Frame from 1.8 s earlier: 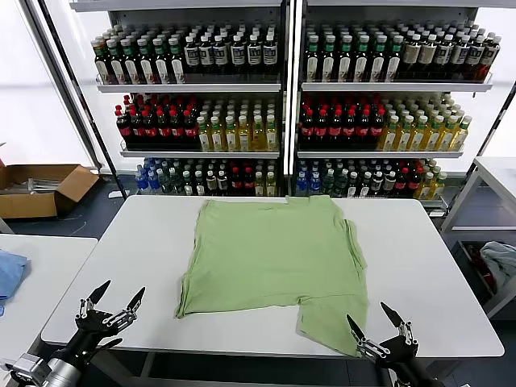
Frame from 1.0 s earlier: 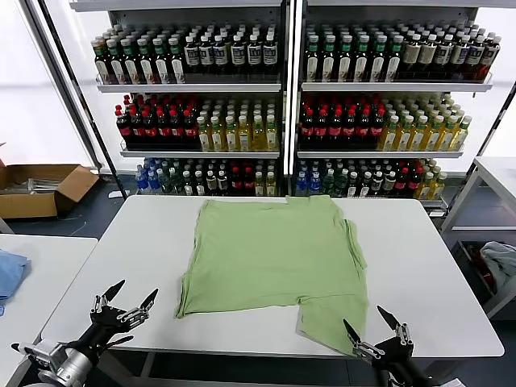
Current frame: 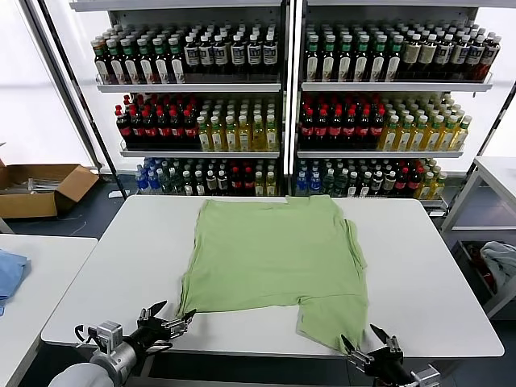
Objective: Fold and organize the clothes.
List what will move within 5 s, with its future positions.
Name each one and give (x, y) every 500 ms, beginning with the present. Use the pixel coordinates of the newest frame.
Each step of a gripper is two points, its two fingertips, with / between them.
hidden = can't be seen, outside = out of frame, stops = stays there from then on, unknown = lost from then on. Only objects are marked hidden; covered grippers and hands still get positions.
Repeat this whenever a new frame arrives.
light green polo shirt: (278, 263) (278, 263) (278, 263) (276, 266) (271, 276) (271, 268) (271, 261) (271, 255) stops
robot's left gripper: (169, 301)/(197, 308) (181, 303)/(201, 308) (193, 309)/(197, 310) (190, 310)/(192, 310) (180, 312)/(182, 312) (182, 302)/(183, 302) (186, 271)/(187, 271) (193, 256)/(195, 256) (176, 258)/(192, 258) (179, 272)/(203, 273) (188, 279)/(196, 280)
robot's right gripper: (361, 335)/(339, 343) (348, 346)/(344, 347) (342, 345)/(340, 345) (333, 340)/(331, 341) (332, 345)/(330, 346) (333, 304)/(332, 305) (343, 260)/(341, 260) (340, 248)/(334, 248) (362, 257)/(339, 261) (362, 287)/(337, 292) (349, 296)/(341, 297)

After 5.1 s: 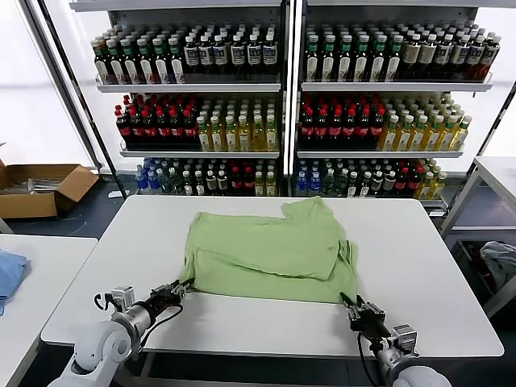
light green polo shirt: (272, 255) (268, 272) (265, 283) (262, 290) stops
robot's left gripper: (188, 280)/(195, 280) (182, 298)/(183, 298) (167, 327)/(172, 328) (140, 303)/(164, 306) (142, 267)/(170, 271) (154, 250)/(179, 253) (164, 245)/(187, 247) (176, 249)/(197, 251) (188, 254)/(195, 255) (191, 247)/(193, 247) (186, 244)/(188, 244)
robot's right gripper: (347, 298)/(343, 299) (350, 313)/(348, 314) (357, 321)/(346, 325) (371, 268)/(342, 277) (345, 228)/(320, 236) (326, 215)/(304, 222) (321, 220)/(299, 226) (310, 227)/(297, 229) (299, 225)/(297, 225) (301, 217)/(299, 217) (316, 231)/(315, 231)

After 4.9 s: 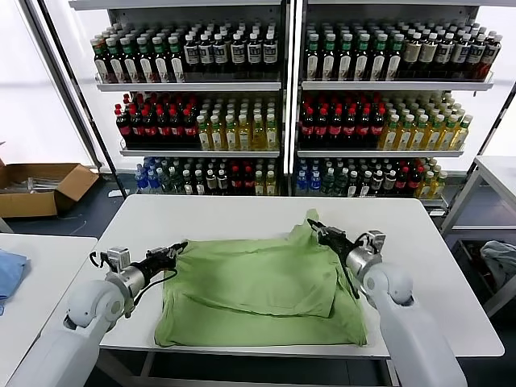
light green polo shirt: (261, 290) (261, 303) (263, 310) (264, 311) (263, 311) (261, 310) (260, 310) (192, 297) (177, 293) (196, 296) (204, 299)
robot's left gripper: (187, 242)/(188, 242) (183, 261)/(185, 261) (183, 292)/(186, 293) (156, 289)/(177, 294) (150, 296)/(182, 298) (163, 308)/(186, 307) (171, 304)/(176, 304) (103, 272)/(105, 272) (106, 241)/(108, 241) (174, 256)/(176, 256) (221, 276)/(223, 276)
robot's right gripper: (313, 226)/(311, 226) (326, 262)/(324, 262) (344, 289)/(338, 291) (386, 290)/(361, 296) (400, 292)/(367, 301) (400, 292)/(367, 301) (396, 288)/(364, 296) (391, 282)/(359, 291) (392, 284)/(359, 293) (396, 291)/(363, 299) (402, 294)/(369, 302)

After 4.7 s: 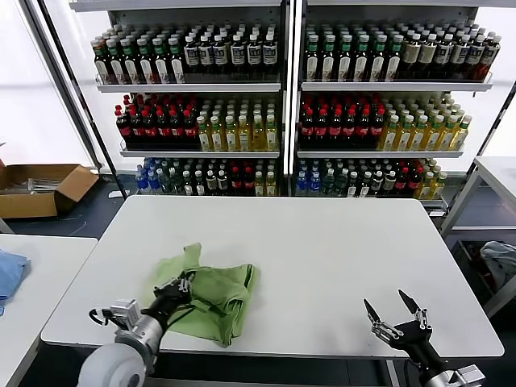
light green polo shirt: (202, 298) (205, 300) (208, 301) (210, 302) (210, 302) (210, 302) (210, 301) (188, 294) (131, 278) (91, 265) (124, 267)
robot's left gripper: (195, 265)/(197, 265) (234, 282)/(240, 283) (241, 289)/(265, 292) (182, 270)/(211, 273) (164, 278)/(192, 280) (168, 281)/(196, 282) (177, 283)/(193, 283) (172, 274)/(174, 274) (111, 254)/(113, 253) (64, 231)/(67, 230) (141, 232)/(143, 231)
robot's right gripper: (398, 294)/(365, 302) (404, 292)/(371, 299) (400, 289)/(367, 297) (394, 291)/(361, 299) (395, 290)/(362, 298) (396, 290)/(363, 299) (394, 290)/(361, 298) (390, 288)/(357, 296) (387, 285)/(354, 293) (382, 285)/(349, 294) (384, 287)/(350, 295)

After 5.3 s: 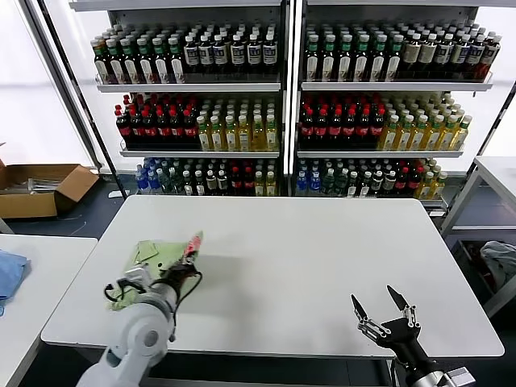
light green polo shirt: (154, 271) (187, 274) (191, 277) (195, 280) (201, 281) (230, 281) (264, 281) stops
robot's left gripper: (191, 251)/(193, 250) (228, 260)/(233, 259) (209, 250)/(230, 243) (163, 237)/(192, 229) (152, 234)/(181, 227) (155, 237)/(184, 229) (159, 239)/(187, 231) (146, 232)/(179, 229) (139, 246)/(176, 250) (131, 259)/(169, 264) (121, 261)/(159, 266)
robot's right gripper: (385, 289)/(351, 297) (372, 283)/(338, 292) (318, 272)/(289, 277) (253, 280)/(226, 289) (235, 283)/(224, 288) (275, 279)/(273, 280) (320, 270)/(313, 274) (360, 254)/(334, 263) (394, 272)/(360, 280) (395, 285)/(360, 292) (388, 294)/(353, 302)

